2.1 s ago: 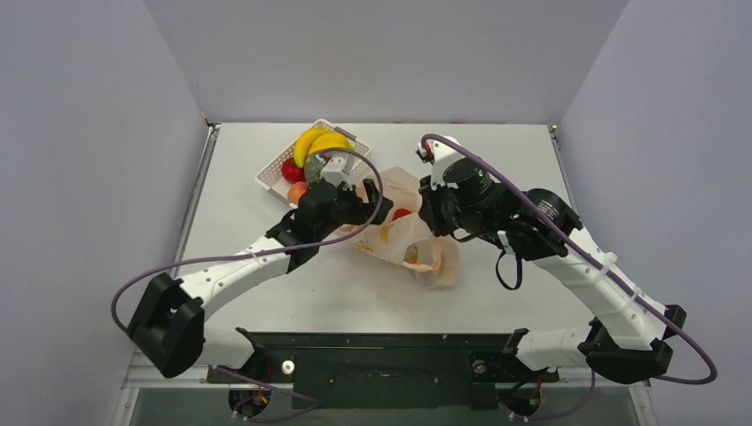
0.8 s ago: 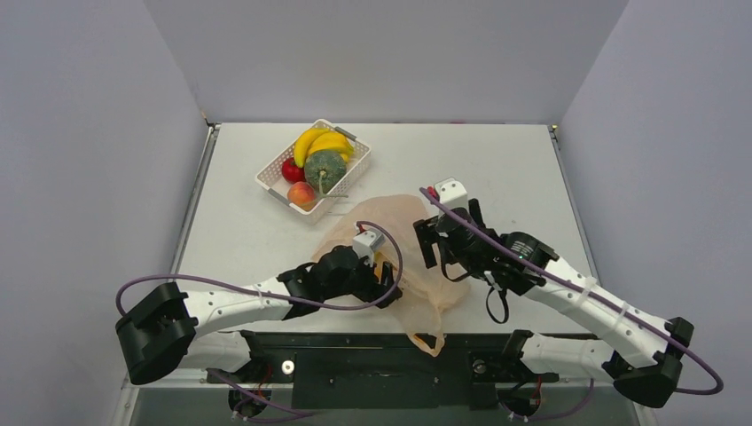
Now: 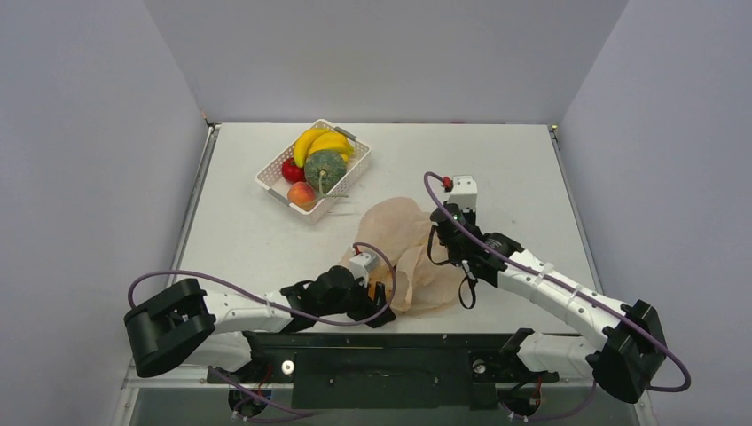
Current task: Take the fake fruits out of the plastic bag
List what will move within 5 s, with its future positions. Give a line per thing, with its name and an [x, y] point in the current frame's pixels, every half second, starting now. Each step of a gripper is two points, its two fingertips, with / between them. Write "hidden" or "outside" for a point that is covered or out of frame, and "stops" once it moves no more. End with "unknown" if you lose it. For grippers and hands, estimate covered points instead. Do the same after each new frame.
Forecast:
translucent orange plastic bag: [402, 259] [412, 265] [413, 268] [412, 270] [412, 267] [413, 266] [410, 266] [412, 260] [419, 260] [418, 258] [414, 256]
bunch of dark red grapes: hidden [410, 269] [409, 268] hidden [424, 264] [419, 264] [412, 258] [415, 256] [410, 283] [374, 238] [328, 165]
robot's left gripper: [376, 306]/[395, 316] [394, 290]/[413, 305] [402, 275]/[420, 286] [406, 271]/[426, 281] [393, 268]/[423, 280] [413, 271]/[421, 274] [412, 255]/[416, 255] [410, 243]/[411, 242] [410, 283]/[411, 281] [395, 227]/[396, 228] [321, 151]/[322, 149]
robot's right gripper: [451, 224]/[454, 223] [433, 247]/[469, 247] [439, 278]/[459, 282] [445, 293]/[447, 293] [442, 296]/[445, 297] [442, 299]/[444, 299] [438, 299]/[440, 299] [449, 287]/[451, 288] [469, 255]/[471, 256] [462, 262]/[464, 262] [462, 261]/[464, 262]

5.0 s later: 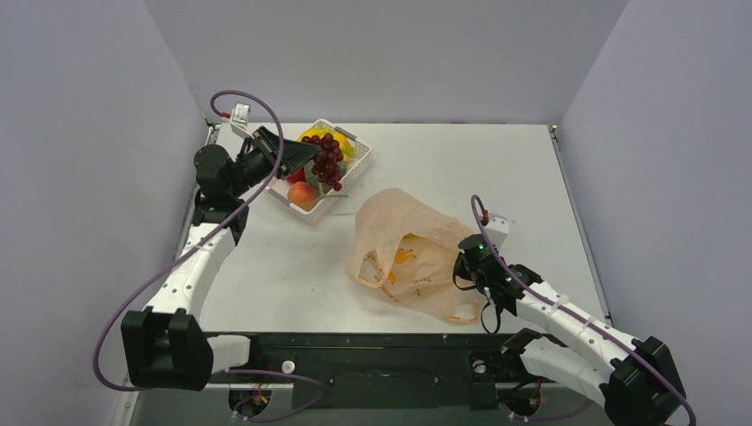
bunch of dark red grapes: [325, 160] [303, 145] [317, 137] [336, 143] [336, 147] stops
robot's left gripper: [320, 149]/[321, 147] [300, 137]/[302, 134] [317, 127]/[320, 124] [331, 143]/[344, 137] [310, 136]/[337, 127] [335, 176]/[360, 174] [403, 246]/[422, 261] [412, 257]/[429, 269] [406, 271]/[421, 279] [402, 232]/[420, 239] [402, 236]/[422, 249]
robot's right gripper: [462, 261]/[464, 262] [463, 260]/[466, 261] [463, 260]/[466, 261] [464, 260]/[466, 261] [464, 258]/[466, 259] [465, 255]/[467, 255] [463, 256]/[470, 256] [434, 261]/[457, 266] [434, 266]/[436, 267] [444, 284]/[446, 284] [441, 281]/[443, 282]

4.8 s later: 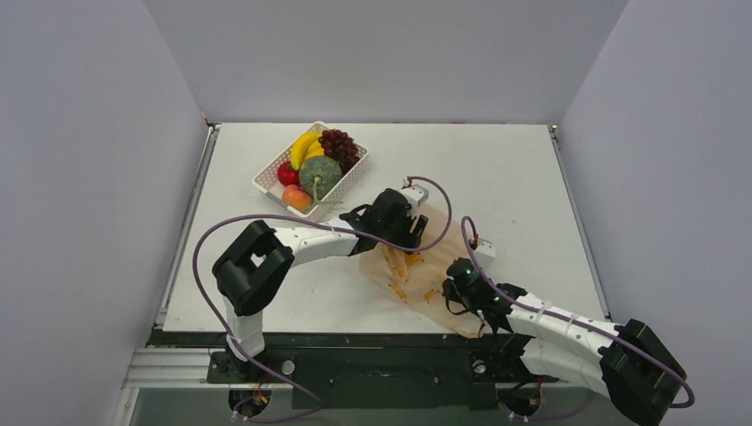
translucent orange plastic bag: [423, 267] [417, 261] [421, 260] [424, 260] [423, 260] [419, 256] [417, 247] [413, 243] [422, 242] [427, 245] [428, 255]
single yellow banana: hidden hidden hidden hidden [395, 240] [403, 236] [409, 230] [400, 223] [400, 220] [400, 219] [408, 222]
robot's left gripper: [401, 231]/[419, 243] [393, 216]/[414, 234] [357, 229]/[378, 249] [355, 246]/[373, 267] [374, 274]/[386, 301] [392, 259]/[413, 285] [382, 239]/[405, 254] [387, 239]/[410, 250] [390, 229]/[412, 237] [392, 227]/[412, 234] [392, 219]/[411, 233]
robot's right gripper: [444, 283]/[446, 284] [416, 252]/[432, 255] [378, 266]/[404, 268] [386, 266]/[393, 267] [373, 221]/[375, 222] [378, 217]/[380, 218] [384, 207]/[388, 208] [430, 244]/[446, 246] [421, 248]/[423, 248] [413, 264]/[415, 264] [406, 284]/[408, 284]

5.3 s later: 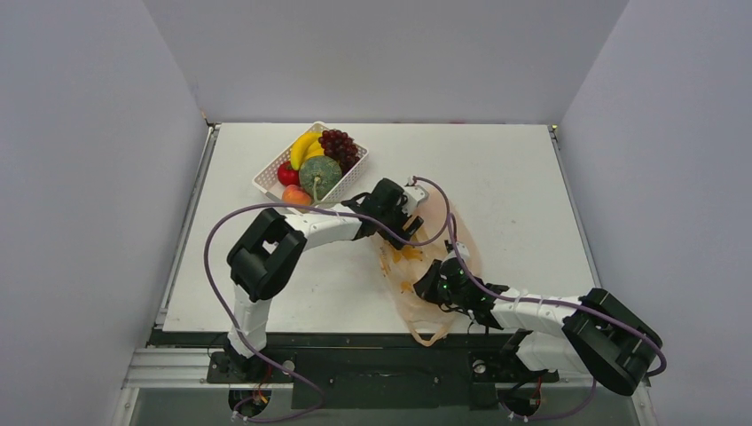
translucent orange plastic bag: [429, 261] [433, 261] [436, 262] [439, 262] [438, 264] [434, 265] [439, 258] [445, 239] [449, 222] [450, 226] [451, 229]
single yellow banana: [412, 224] [421, 224] [426, 221] hidden hidden hidden [413, 229] [411, 233] [390, 225] [332, 190] [282, 159]
robot's left gripper: [390, 223]/[407, 241] [402, 224]/[417, 242] [414, 220]/[427, 237] [415, 226]/[427, 240] [409, 239]/[415, 244] [407, 239]/[415, 243] [408, 228]/[415, 231] [406, 221]/[413, 222] [388, 268]/[396, 268] [356, 259]/[364, 262] [269, 190]/[278, 185]
robot's right gripper: [412, 288]/[414, 288] [413, 288]/[414, 289] [414, 289]/[416, 289] [416, 289]/[418, 290] [429, 286]/[430, 287] [417, 286]/[420, 286] [409, 254]/[419, 256] [417, 270]/[419, 271] [432, 232]/[436, 233] [437, 242]/[441, 243] [441, 242]/[445, 243]

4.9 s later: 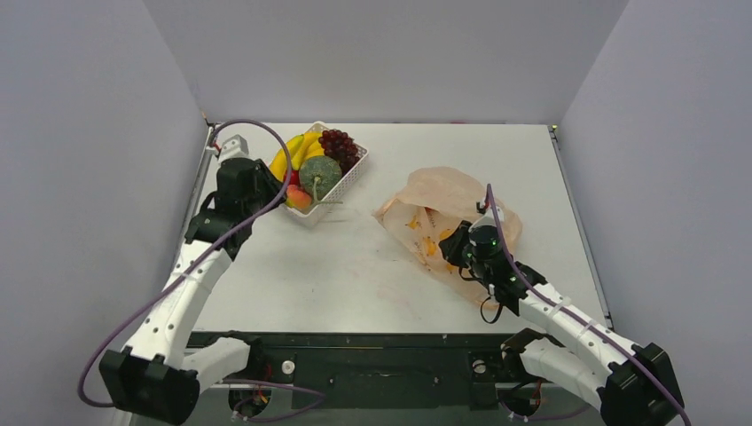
translucent orange plastic bag: [451, 229] [451, 229] [451, 229] [451, 229] [441, 233] [397, 251] [394, 251] [394, 251] [394, 248] stops
robot's left gripper: [274, 191]/[283, 187] [273, 191]/[280, 185] [272, 190]/[292, 174] [269, 170]/[291, 155] [347, 242]/[366, 246] [362, 269]/[380, 279] [360, 263]/[380, 272] [356, 275]/[374, 285] [372, 285]/[390, 299] [373, 268]/[392, 284] [355, 271]/[373, 288]
robot's right gripper: [441, 243]/[445, 244] [442, 244]/[446, 245] [441, 245]/[446, 246] [437, 246]/[444, 247] [413, 240]/[421, 241] [375, 250]/[388, 249] [417, 234]/[454, 227] [405, 246]/[436, 224] [417, 232]/[421, 229] [395, 252]/[423, 231] [396, 245]/[420, 224]

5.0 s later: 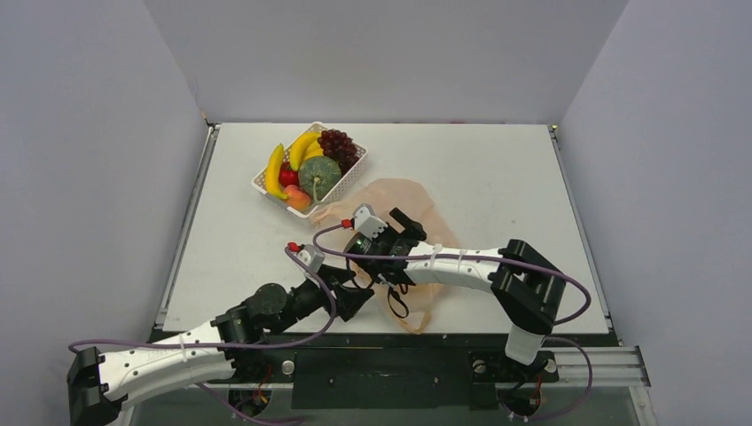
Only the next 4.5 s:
translucent orange plastic bag: [391, 245] [386, 253] [380, 265] [383, 263] [385, 261] [384, 259] [378, 260] [374, 262] [374, 259] [371, 256]
robot's left gripper: [355, 272]/[373, 289] [359, 277]/[378, 290] [362, 253]/[381, 255] [361, 244]/[381, 236] [369, 245]/[391, 240] [366, 249]/[390, 249] [363, 244]/[386, 242] [370, 244]/[390, 243] [370, 246]/[390, 246] [374, 234]/[396, 231]
robot's right gripper: [397, 243]/[420, 223] [403, 226]/[405, 225] [396, 235]/[398, 234] [387, 248]/[390, 247] [418, 267]/[426, 266] [417, 245]/[453, 244] [407, 253]/[409, 253] [394, 263]/[396, 263] stops

